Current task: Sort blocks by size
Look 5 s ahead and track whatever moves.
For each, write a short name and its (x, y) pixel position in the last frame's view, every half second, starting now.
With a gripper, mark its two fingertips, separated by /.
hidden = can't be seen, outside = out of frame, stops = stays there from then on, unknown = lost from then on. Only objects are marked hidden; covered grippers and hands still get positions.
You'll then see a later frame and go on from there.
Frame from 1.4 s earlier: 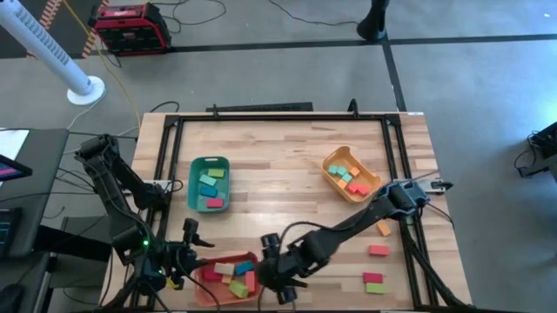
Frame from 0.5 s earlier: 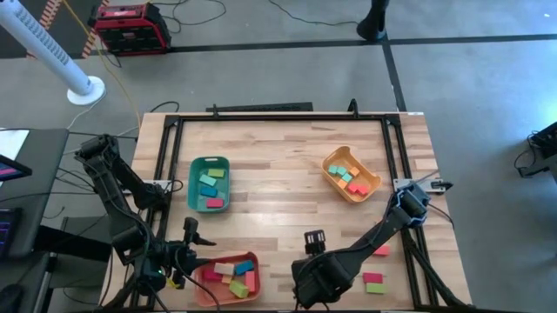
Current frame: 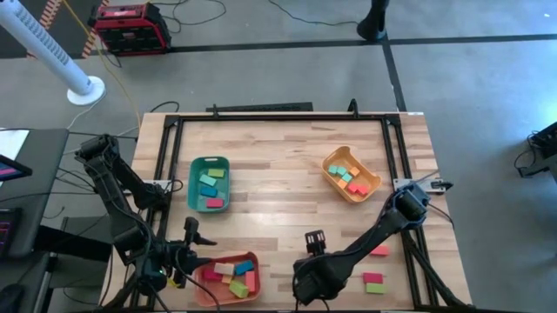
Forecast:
small red block: hidden hidden hidden hidden hidden (284, 247) (259, 240) (253, 236) (253, 236) (252, 237) (248, 236)
robot's left gripper: (216, 245)/(213, 260) (220, 239)/(218, 252) (225, 233)/(223, 246) (230, 226)/(228, 239) (232, 222)/(230, 235) (232, 219)/(230, 231) (238, 213)/(235, 224) (247, 226)/(242, 237) (256, 231)/(250, 242) (257, 235)/(254, 240) (255, 237)/(253, 240)
robot's right gripper: (318, 262)/(314, 246) (321, 255)/(319, 239) (321, 254)/(317, 239) (319, 252)/(314, 238) (318, 252)/(314, 241) (299, 254)/(296, 245) (262, 247)/(259, 237) (256, 242)/(251, 233) (254, 240)/(250, 231) stops

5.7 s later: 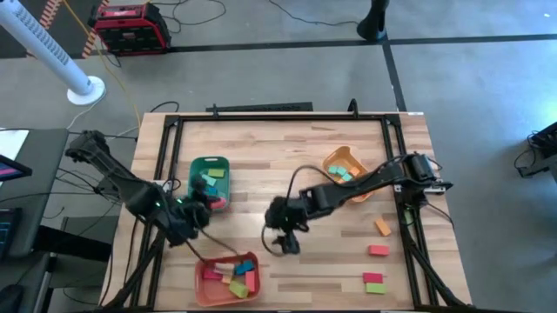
small red block: (218, 203) (208, 178) (215, 174) (210, 177) hidden hidden hidden hidden hidden hidden hidden
robot's left gripper: (222, 202)/(221, 206) (207, 176)/(208, 179) (212, 173)/(214, 176) (212, 179)/(213, 181) (207, 188)/(209, 190) (206, 184)/(211, 188) (221, 175)/(226, 183) (228, 172)/(232, 181) stops
robot's right gripper: (272, 243)/(270, 227) (299, 237)/(297, 220) (290, 216)/(287, 200) (287, 209)/(288, 192) (301, 227)/(304, 210) (323, 245)/(327, 229) (350, 238)/(358, 222) (367, 252)/(375, 236) (381, 262)/(391, 248) (375, 256)/(385, 243) (372, 256)/(381, 243)

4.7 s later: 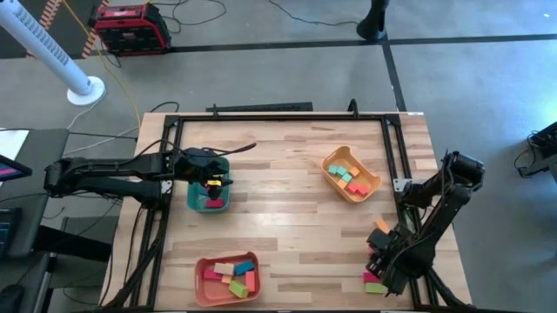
long coral-red block: (379, 250) (379, 250) hidden hidden (300, 225) (284, 216) (248, 229) (243, 223) (242, 217) stops
robot's left gripper: (228, 173)/(233, 182) (228, 173)/(232, 182) (228, 173)/(232, 182) (230, 176)/(233, 185) (242, 181)/(241, 192) (245, 185)/(243, 197) (240, 198)/(236, 211) (235, 199)/(231, 212) (231, 198)/(226, 211) (239, 203)/(233, 216) (236, 206)/(230, 219)
robot's right gripper: (374, 254)/(384, 241) (371, 254)/(381, 241) (367, 254)/(372, 247) (325, 254)/(329, 247) (287, 217)/(287, 213) (288, 220)/(286, 216) (243, 229)/(240, 228) (238, 224)/(235, 223) (238, 217)/(236, 216) stops

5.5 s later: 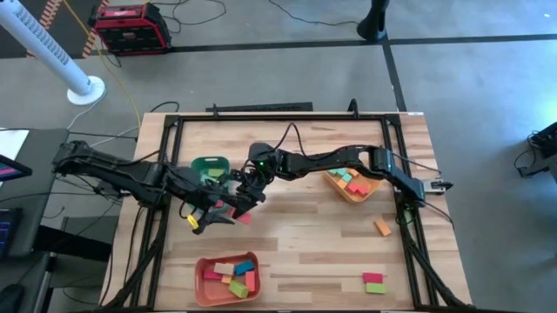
long coral-red block: (239, 215) (238, 216) (236, 218) (214, 247) (210, 272) (208, 287) (218, 288) stops
robot's left gripper: (240, 210)/(234, 224) (242, 211)/(238, 220) (237, 215)/(234, 223) (218, 243)/(213, 250) (213, 271)/(208, 279) (217, 270)/(211, 280) (214, 260)/(207, 270) (236, 238)/(234, 248) (239, 234)/(237, 244) stops
robot's right gripper: (234, 217)/(232, 216) (234, 217)/(232, 216) (235, 218)/(232, 217) (242, 231)/(240, 228) (272, 255)/(272, 246) (298, 255)/(294, 242) (326, 250)/(331, 235) (386, 246)/(398, 235) (383, 233)/(396, 226) (375, 232)/(387, 225) (375, 233)/(382, 229)

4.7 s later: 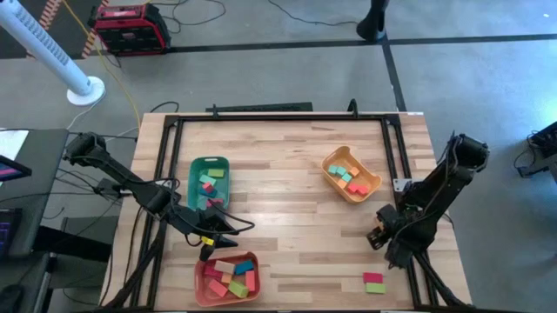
orange rectangular block: (383, 227) (379, 218) (369, 219) (369, 219) (368, 220) (367, 221) (366, 222) (339, 245) (314, 239) (299, 238) (285, 241)
robot's left gripper: (239, 235)/(238, 245) (239, 235)/(237, 245) (239, 235)/(237, 245) (239, 235)/(237, 245) (240, 232)/(239, 242) (240, 232)/(239, 242) (240, 233)/(239, 242) (242, 232)/(240, 242) (254, 215)/(251, 228) (272, 219)/(268, 235) (281, 242)/(272, 257)
robot's right gripper: (375, 231)/(387, 224) (374, 236)/(379, 233) (377, 237)/(380, 235) (377, 228)/(387, 220) (366, 225)/(377, 215) (362, 226)/(373, 216) (361, 229)/(366, 223) (340, 250)/(344, 245) (313, 247)/(313, 244) (294, 246)/(294, 243) (279, 253)/(278, 251)

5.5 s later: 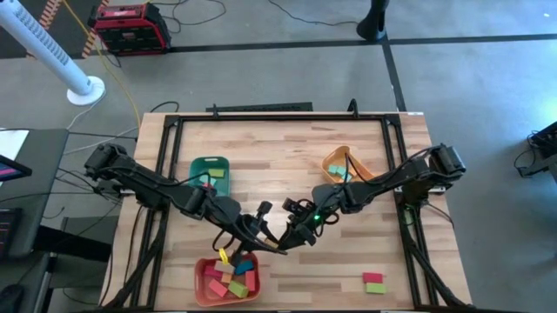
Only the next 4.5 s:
orange rectangular block: (272, 243) (272, 243) (241, 215) hidden hidden hidden hidden hidden hidden hidden
robot's left gripper: (279, 246)/(275, 253) (277, 247)/(275, 250) (246, 216)/(244, 220) (221, 191)/(222, 194) (216, 179)/(217, 182) (215, 174)/(217, 179) (219, 171)/(222, 178) stops
robot's right gripper: (277, 249)/(276, 246) (277, 250)/(275, 246) (289, 262)/(288, 255) (326, 289)/(325, 277) (354, 309)/(354, 294) (384, 308)/(387, 292) (378, 305)/(380, 289) (373, 303)/(375, 287) (371, 290)/(374, 274) (367, 299)/(369, 283)

